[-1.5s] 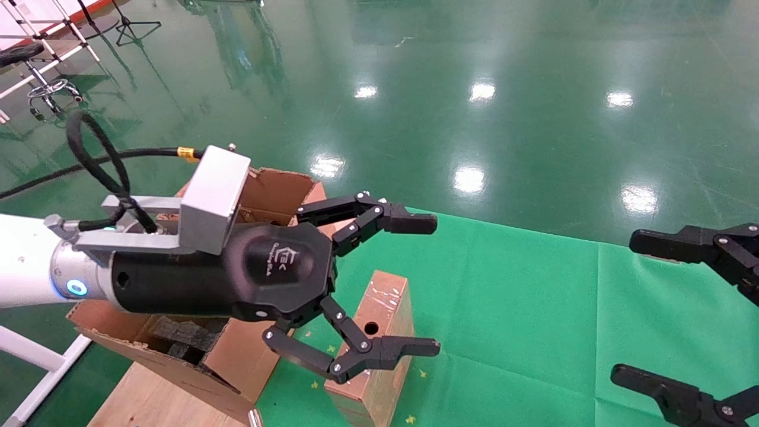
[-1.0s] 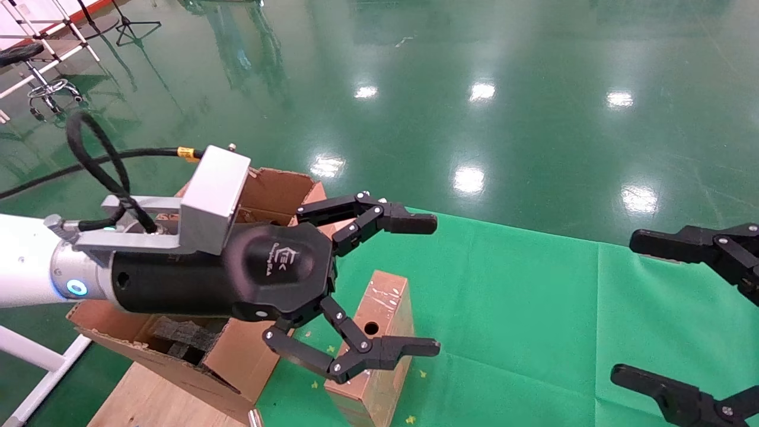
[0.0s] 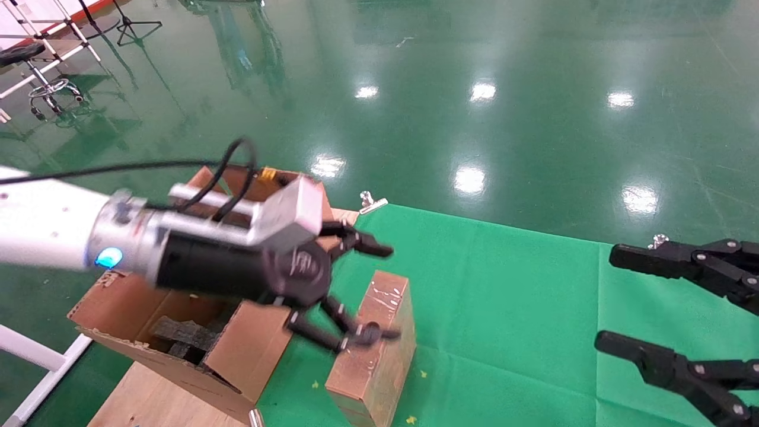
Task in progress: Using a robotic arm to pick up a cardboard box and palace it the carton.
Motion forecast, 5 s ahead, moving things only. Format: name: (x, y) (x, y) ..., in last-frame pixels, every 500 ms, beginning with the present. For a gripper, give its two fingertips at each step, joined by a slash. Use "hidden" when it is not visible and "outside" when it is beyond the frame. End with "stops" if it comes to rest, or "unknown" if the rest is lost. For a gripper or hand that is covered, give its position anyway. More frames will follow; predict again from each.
small brown cardboard box: (372, 350) (372, 350) (372, 350) (372, 350) (372, 350) (372, 350) (369, 349) (355, 317) (295, 189) (216, 215) (171, 242)
robot's left gripper: (400, 331)/(396, 267) (414, 288)/(394, 243) (417, 311)/(384, 274) (405, 362)/(369, 323) (397, 356)/(362, 317) (396, 352)/(362, 314) (393, 351)/(366, 320) (383, 303)/(368, 287) (270, 164)/(258, 153) (188, 203)/(176, 193) (178, 224)/(168, 216)
robot's right gripper: (727, 385)/(735, 292) (713, 351)/(717, 313) (711, 335)/(712, 326) (711, 334)/(712, 327) (711, 334)/(712, 327) (711, 336)/(713, 325) (714, 356)/(719, 309) (730, 390)/(739, 289) (747, 413)/(755, 281) stops

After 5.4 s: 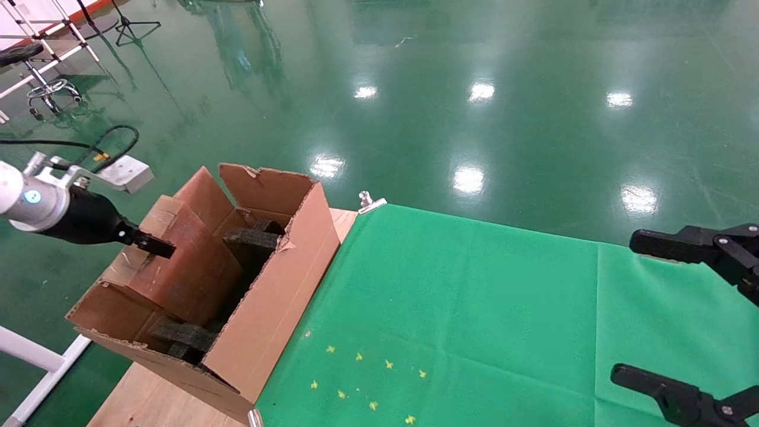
small brown cardboard box: (176, 262) (177, 269) (178, 276) (205, 294) (217, 302) stops
robot's left gripper: (173, 243)/(163, 237) (175, 267)/(165, 262) (175, 271)/(164, 265) (182, 264)/(160, 253) (210, 212)/(182, 193) (229, 208)/(201, 184) (300, 231)/(279, 203) (368, 257)/(352, 219) (415, 285)/(405, 227) (434, 325)/(432, 233) (431, 347)/(432, 237)

